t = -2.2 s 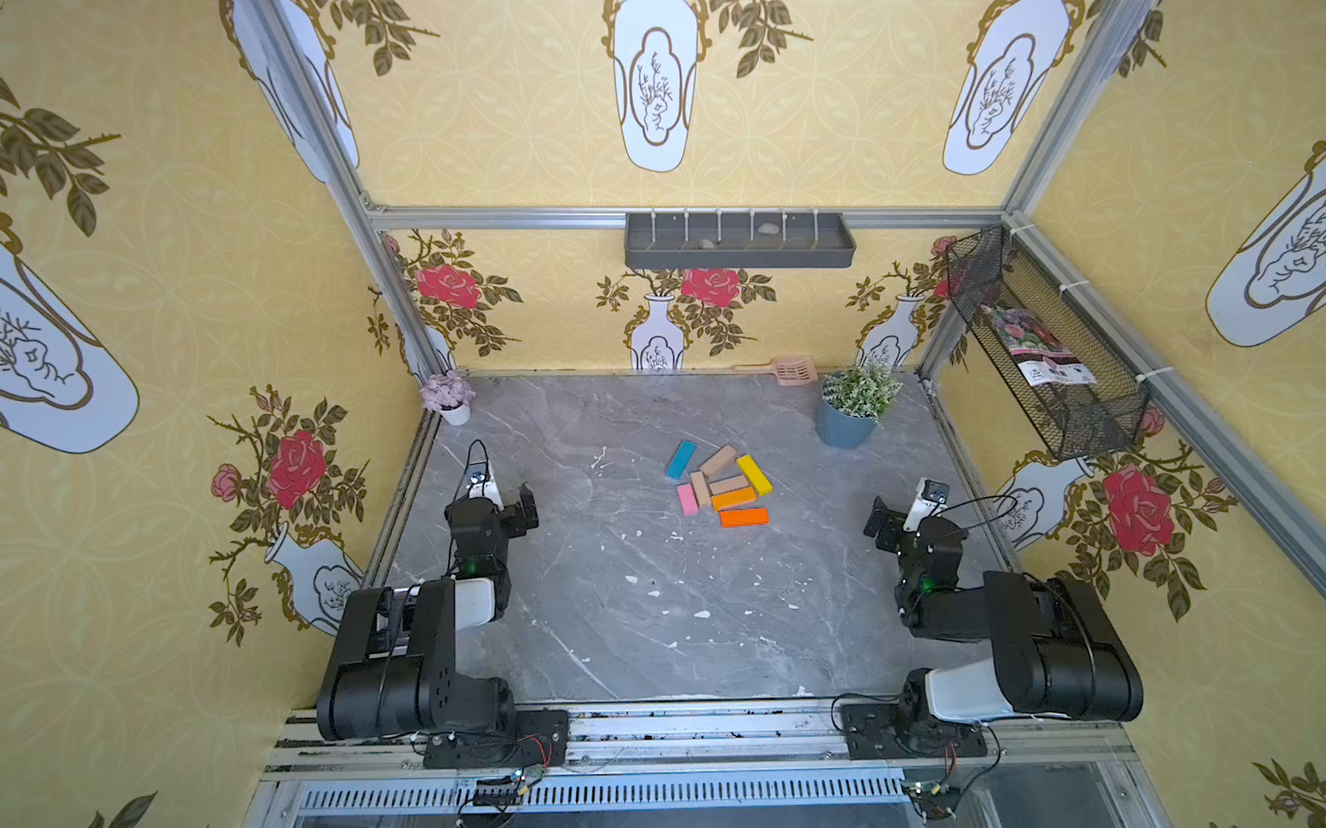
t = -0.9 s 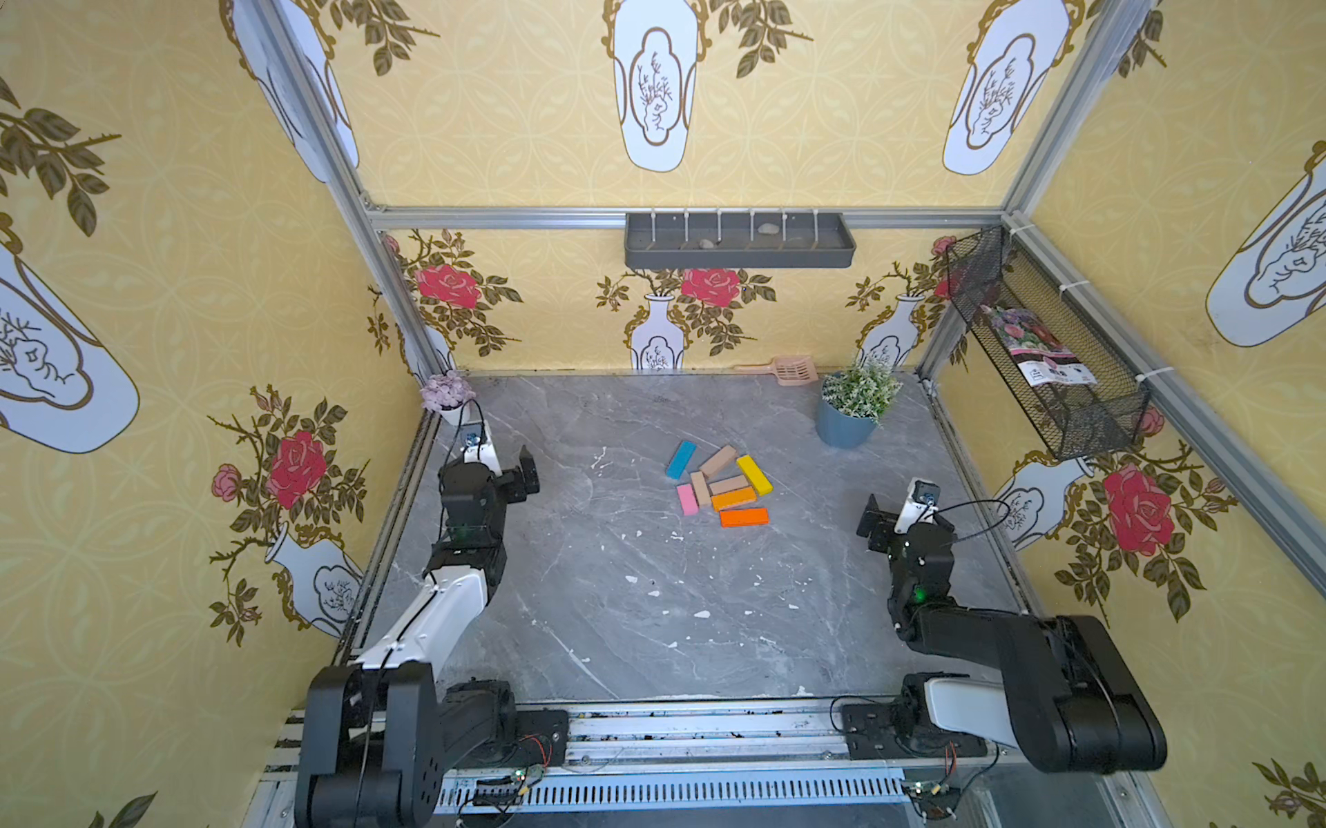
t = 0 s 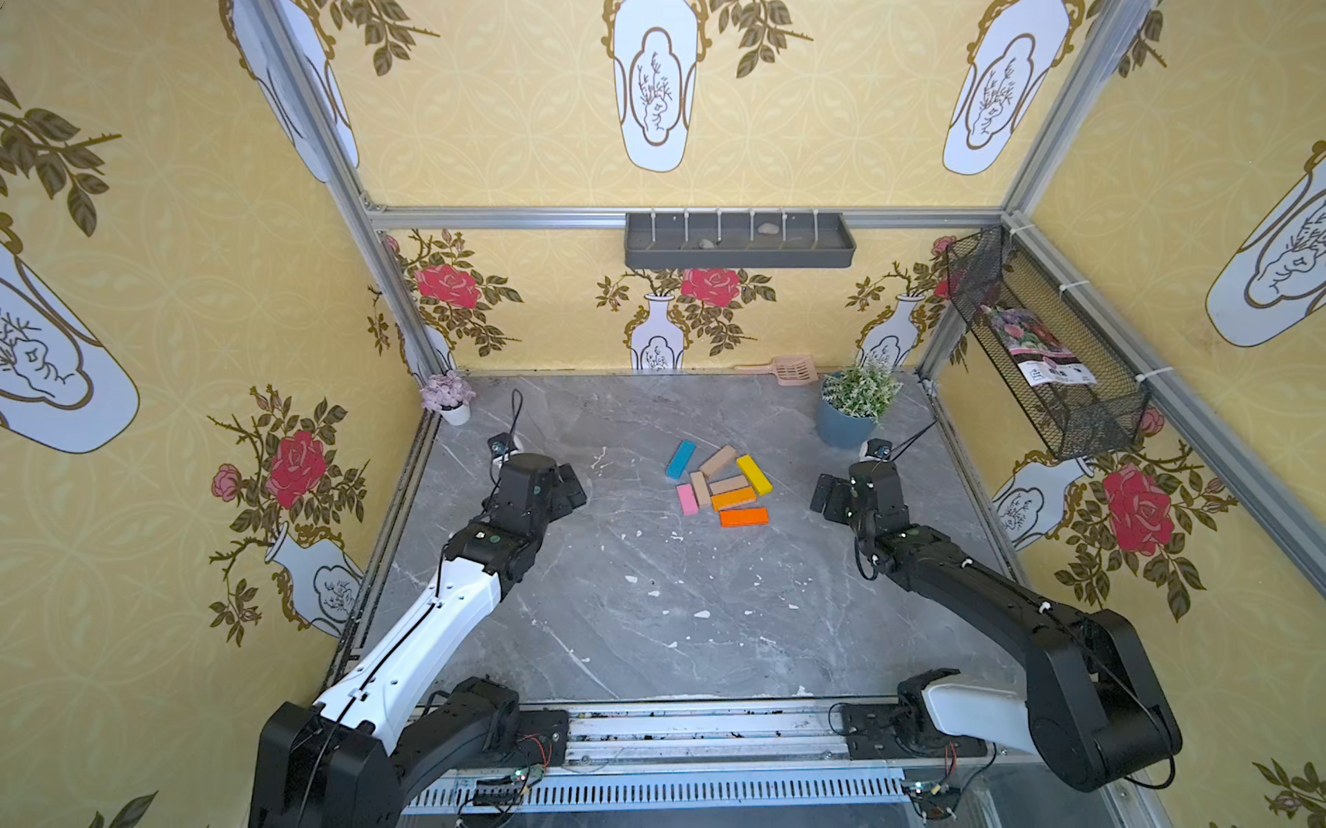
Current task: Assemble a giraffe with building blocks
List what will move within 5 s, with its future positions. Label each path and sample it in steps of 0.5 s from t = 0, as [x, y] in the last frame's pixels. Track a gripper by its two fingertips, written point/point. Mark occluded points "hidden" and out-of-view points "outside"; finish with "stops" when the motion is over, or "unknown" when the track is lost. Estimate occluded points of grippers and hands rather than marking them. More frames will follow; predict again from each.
pink block: [688, 499] [688, 499] [688, 499] [688, 499] hidden hidden hidden hidden hidden [634, 445] [634, 445]
robot's left gripper: [520, 495]/[572, 473] [621, 493]/[656, 478] [672, 495]/[699, 489] [672, 500]/[693, 498] [660, 510]/[674, 508] [615, 490]/[627, 483] [625, 442]/[632, 432] [631, 448]/[638, 436] [627, 458]/[639, 432] [590, 427]/[627, 398] [541, 517]/[582, 490]
robot's right gripper: [819, 481]/[869, 493] [833, 483]/[879, 503] [834, 482]/[876, 503] [832, 481]/[874, 499] [834, 481]/[877, 500] [835, 482]/[879, 502] [837, 482]/[881, 502] [837, 486]/[881, 506] [836, 487]/[880, 507] [821, 488]/[866, 503] [684, 476]/[730, 465]

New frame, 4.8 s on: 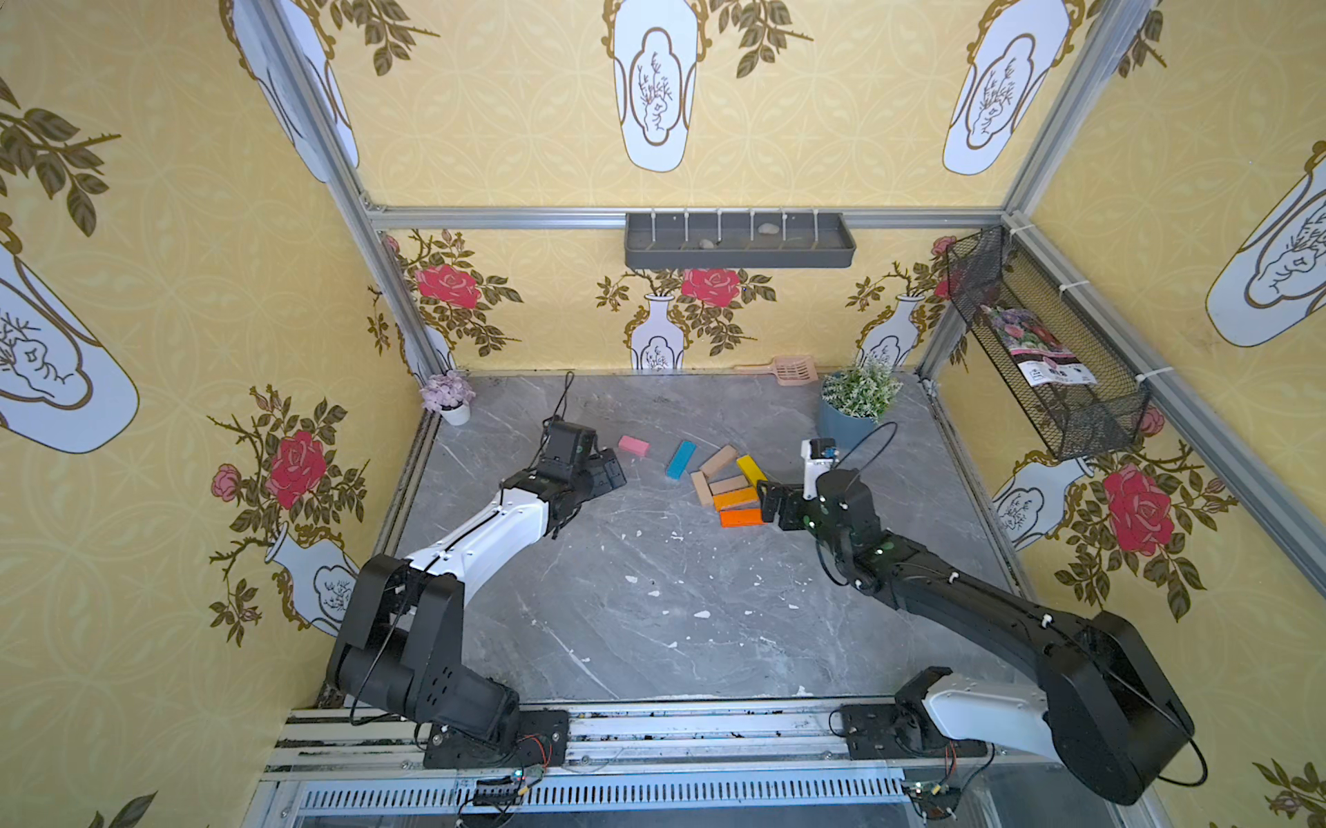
robot's left gripper: [568, 486]/[614, 466] [515, 527]/[557, 497] [508, 517]/[547, 484] stops
robot's right gripper: [757, 484]/[804, 483] [626, 451]/[672, 439] [587, 460]/[625, 452] [605, 459]/[640, 457] [611, 452]/[645, 449] [648, 440]/[686, 434] [674, 450]/[704, 448] [667, 461]/[676, 459] [657, 454]/[668, 453] stops

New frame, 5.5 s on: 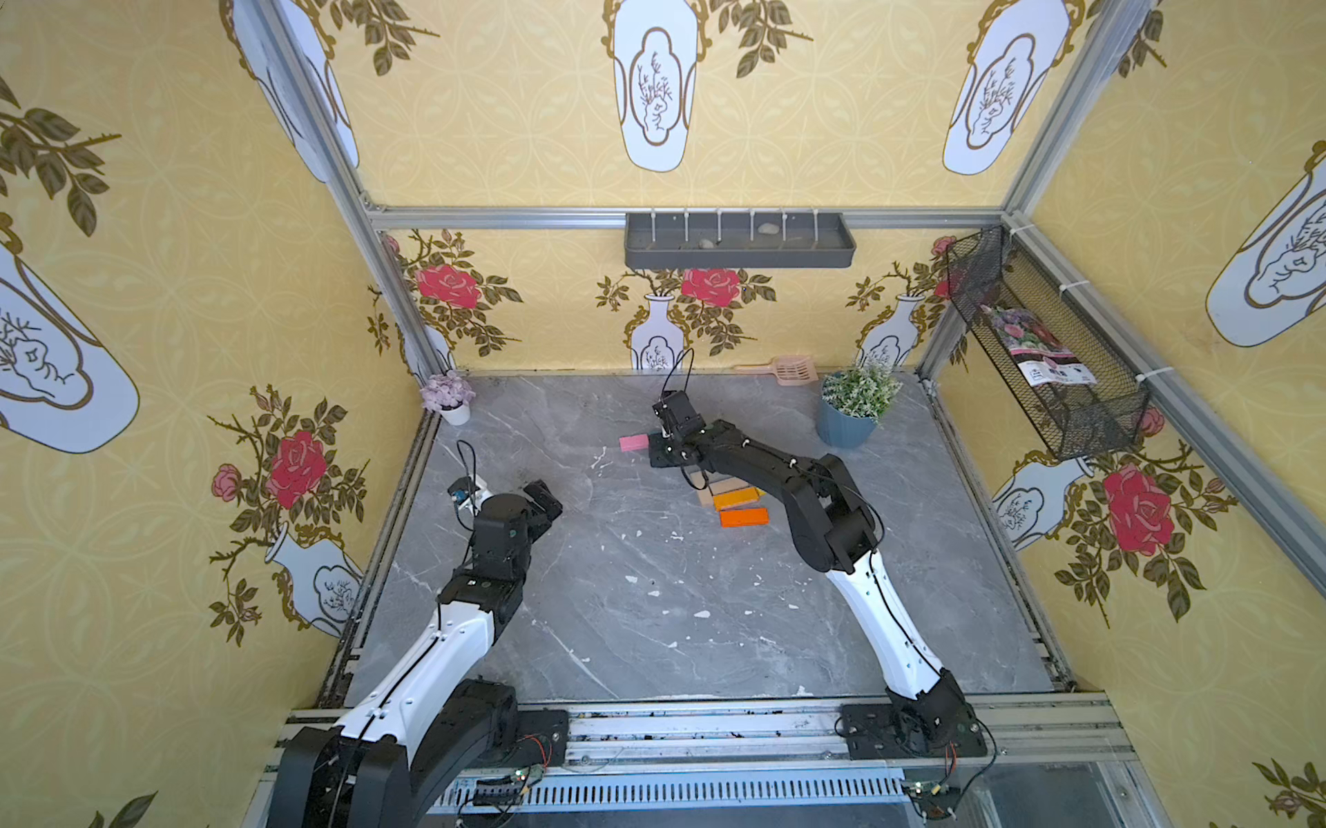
dark orange block: [744, 517] [744, 517] [744, 517] [744, 517] [744, 517] [744, 517] [744, 517] [744, 517] [746, 521] [707, 510] [667, 493]
robot's left gripper: [503, 518]/[542, 483] [503, 518]/[542, 483] [503, 518]/[542, 484] [505, 518]/[544, 484] [505, 518]/[544, 484] [583, 496]/[627, 479] [610, 502]/[656, 495] [584, 496]/[634, 487] [549, 505]/[599, 488] [543, 503]/[593, 484] [535, 504]/[585, 483]
robot's right gripper: [653, 453]/[665, 452] [649, 456]/[670, 454] [666, 440]/[688, 444] [645, 438]/[663, 445] [654, 437]/[672, 444] [722, 489]/[745, 487] [727, 515]/[754, 508] [724, 545]/[751, 534] [741, 539]/[750, 535] [703, 523]/[715, 519] [661, 497]/[672, 495]

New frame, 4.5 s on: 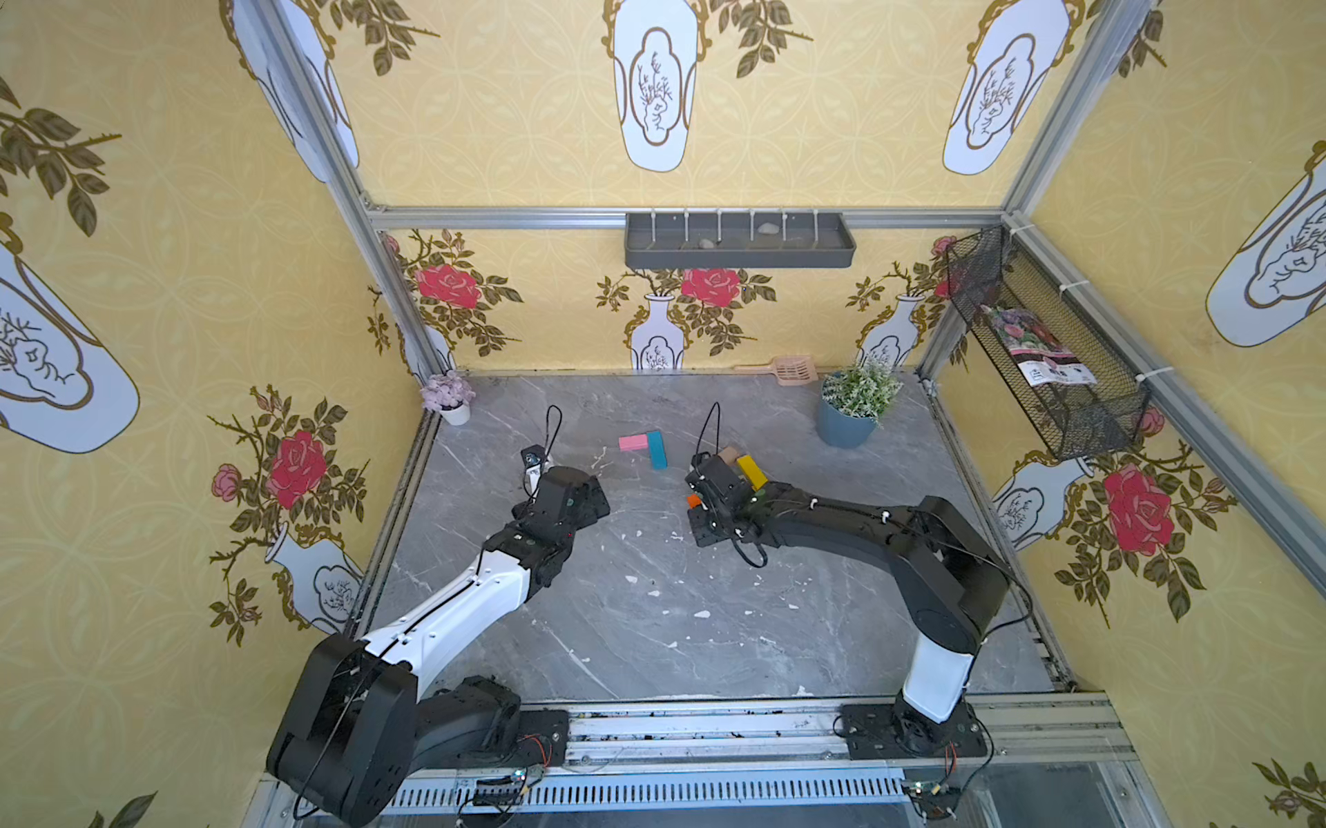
dark orange block: [704, 509] [667, 493] hidden hidden hidden hidden [663, 486] stops
light orange block: hidden hidden hidden [733, 499] hidden hidden hidden hidden [744, 526] [743, 529] [719, 544]
robot's left gripper: [542, 503]/[592, 484] [535, 504]/[585, 483] [533, 504]/[584, 483] [533, 504]/[584, 483] [533, 503]/[584, 482] [553, 501]/[603, 486] [589, 495]/[638, 488] [604, 500]/[653, 497] [603, 502]/[652, 500] [602, 500]/[651, 498] [587, 496]/[637, 491]
robot's right gripper: [699, 522]/[711, 518] [660, 496]/[672, 494] [661, 492]/[673, 490] [658, 489]/[670, 488] [655, 490]/[679, 488] [706, 471]/[756, 466] [717, 489]/[760, 482] [705, 488]/[743, 482] [710, 520]/[748, 514] [728, 531]/[744, 525] [705, 543]/[718, 539]

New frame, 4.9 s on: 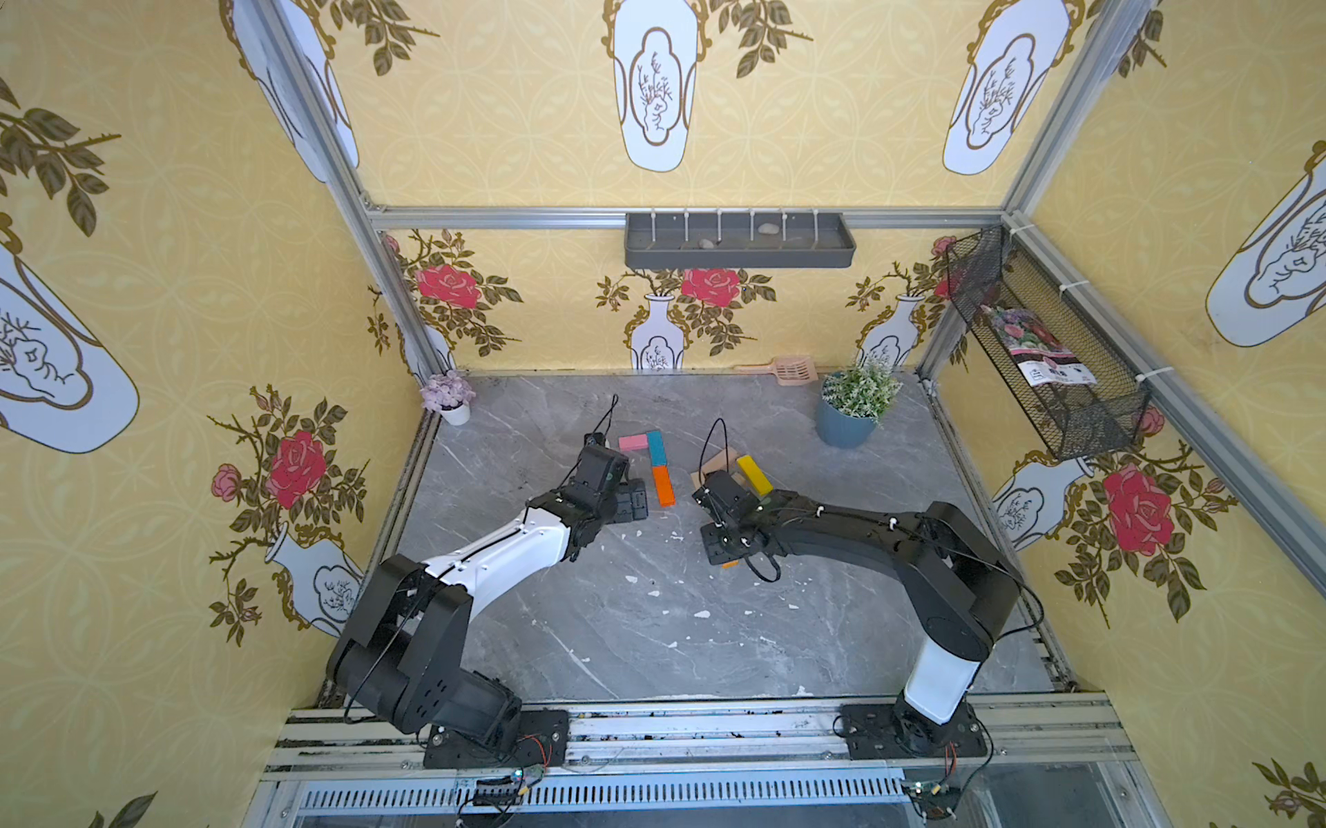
light orange block: [725, 546] [675, 530] stops
robot's left gripper: [590, 497]/[640, 493] [577, 496]/[628, 489] [577, 495]/[628, 488] [575, 494]/[627, 488] [575, 495]/[627, 488] [575, 495]/[627, 488] [575, 497]/[626, 491] [633, 519]/[679, 505] [696, 458]/[746, 457] [740, 468]/[783, 462] [755, 466]/[796, 463]
robot's right gripper: [714, 544]/[727, 540] [667, 528]/[679, 526] [667, 529]/[680, 527] [667, 525]/[680, 523] [667, 524]/[680, 523] [657, 525]/[682, 521] [712, 490]/[748, 489] [786, 509]/[826, 511] [852, 493]/[898, 524] stops

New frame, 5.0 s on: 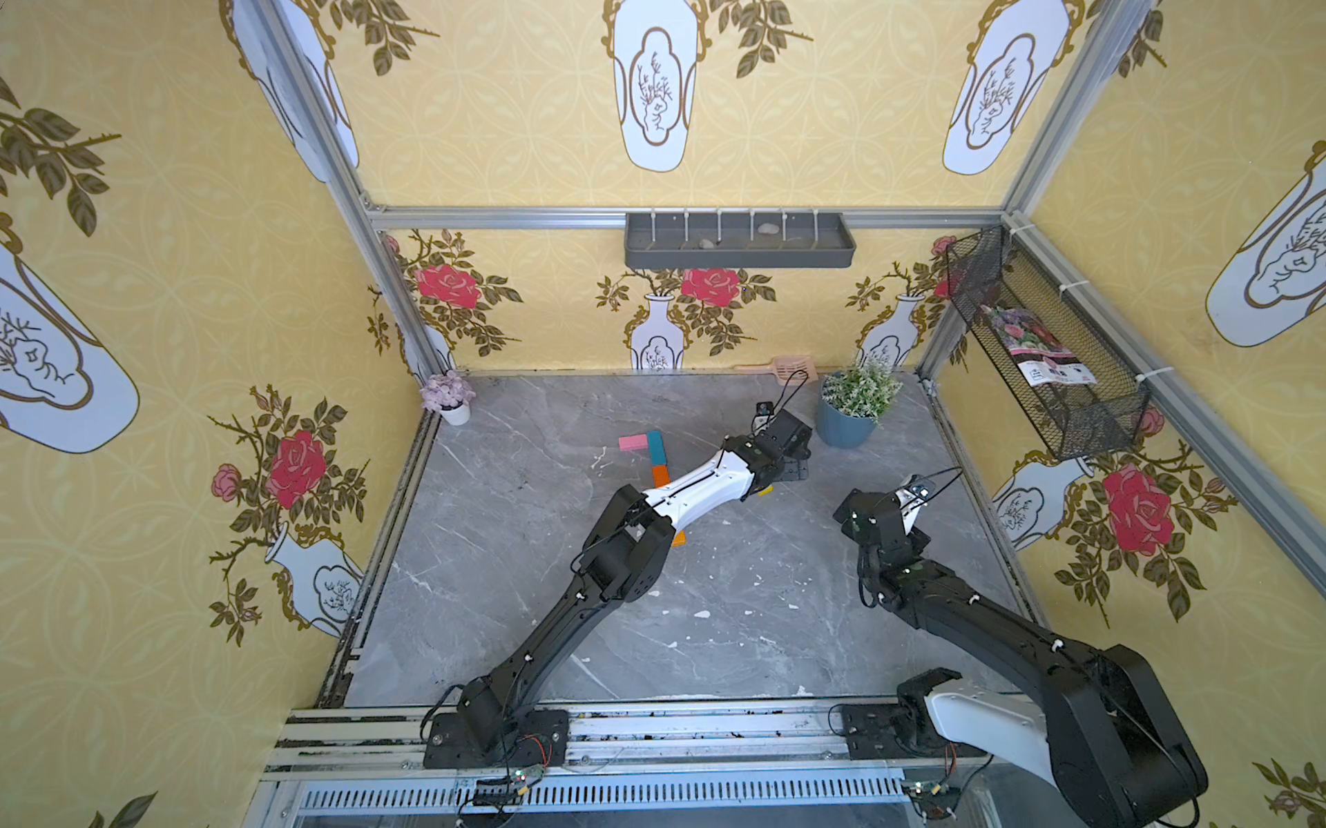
yellow block: [754, 476] hidden [762, 478] [766, 495] [753, 530] [745, 543] [744, 544] [744, 544] [742, 542] [752, 530] [756, 526]
robot's left gripper: [755, 466]/[796, 463] [741, 477]/[786, 476] [746, 472]/[775, 473] [767, 486]/[781, 490] [750, 530]/[764, 539] [730, 526]/[760, 557] [711, 487]/[754, 513] [745, 509]/[783, 534] [736, 533]/[757, 559] [730, 537]/[741, 560] [734, 527]/[746, 552]

